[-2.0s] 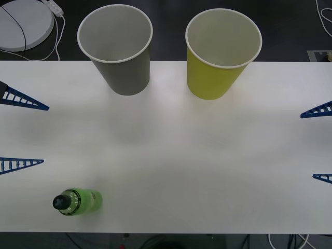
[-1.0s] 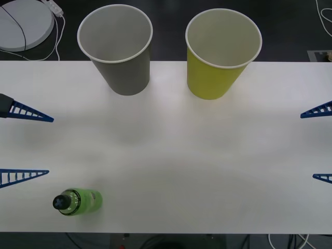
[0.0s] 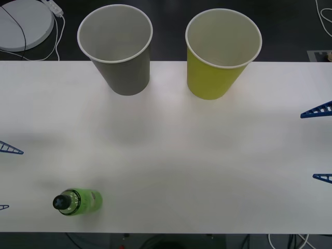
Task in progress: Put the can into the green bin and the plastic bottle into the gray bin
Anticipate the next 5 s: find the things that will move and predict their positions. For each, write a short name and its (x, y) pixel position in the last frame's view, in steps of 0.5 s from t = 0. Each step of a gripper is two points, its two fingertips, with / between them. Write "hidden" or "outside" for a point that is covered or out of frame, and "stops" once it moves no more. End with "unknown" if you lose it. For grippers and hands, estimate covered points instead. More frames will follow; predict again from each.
robot's left gripper: (8, 204)/(22, 155) outside/(11, 172) outside/(10, 189) (6, 243)/(17, 194) (26, 241)/(31, 194) (41, 239)/(44, 194) (54, 232)/(53, 188) (67, 228)/(65, 186) (77, 224)/(73, 182) (84, 221)/(79, 180) (85, 223)/(81, 182)

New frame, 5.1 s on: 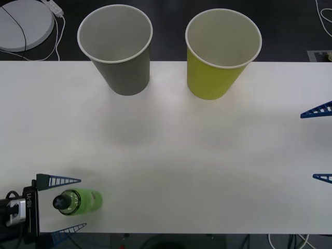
green plastic bottle: (79, 202) (79, 201) (79, 200) (76, 195) (68, 185) (62, 169) (54, 153) (44, 145) (35, 133) (28, 120) (24, 112)
robot's left gripper: (85, 224)/(81, 183) (84, 210)/(83, 193) (85, 203)/(84, 195) (83, 198)/(82, 191) (73, 188)/(72, 181) (71, 167)/(67, 160) (63, 149)/(58, 144) (53, 140)/(48, 135) (45, 132)/(39, 128) (36, 114)/(29, 109) (34, 106)/(27, 102)

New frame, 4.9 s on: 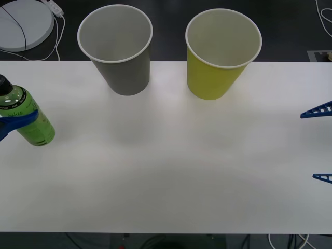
green plastic bottle: (24, 113) (22, 103) (17, 90) (13, 76) (9, 62) (10, 47) (23, 32) (44, 20) (66, 7) (87, 0) (100, 5)
robot's left gripper: (33, 107)/(27, 103) (31, 98)/(24, 93) (21, 79)/(14, 74) (15, 67)/(10, 62) (19, 57)/(13, 51) (21, 45)/(16, 40) (36, 20)/(31, 15) (63, 6)/(58, 1) outside outside outside

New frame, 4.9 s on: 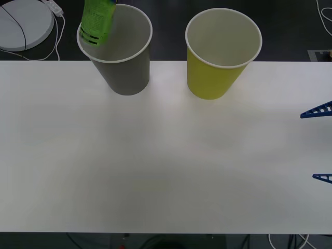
green plastic bottle: (100, 5) (100, 7) (122, 40) (132, 46) stops
robot's left gripper: outside (113, 0)/outside (121, 7)/outside (119, 6)/outside (108, 9)/outside (88, 24)/outside (69, 47)/(47, 15) (61, 80)/(46, 46) (45, 117)/(38, 77) (38, 150)/(39, 103) (33, 164)/(36, 115)

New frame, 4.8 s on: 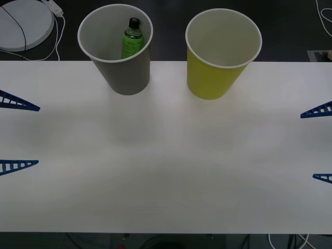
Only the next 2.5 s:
robot's left gripper: (36, 160)/(39, 112) (32, 171)/(36, 120) (30, 178)/(36, 127) (29, 181)/(36, 129) (29, 183)/(37, 131) (30, 187)/(38, 134)

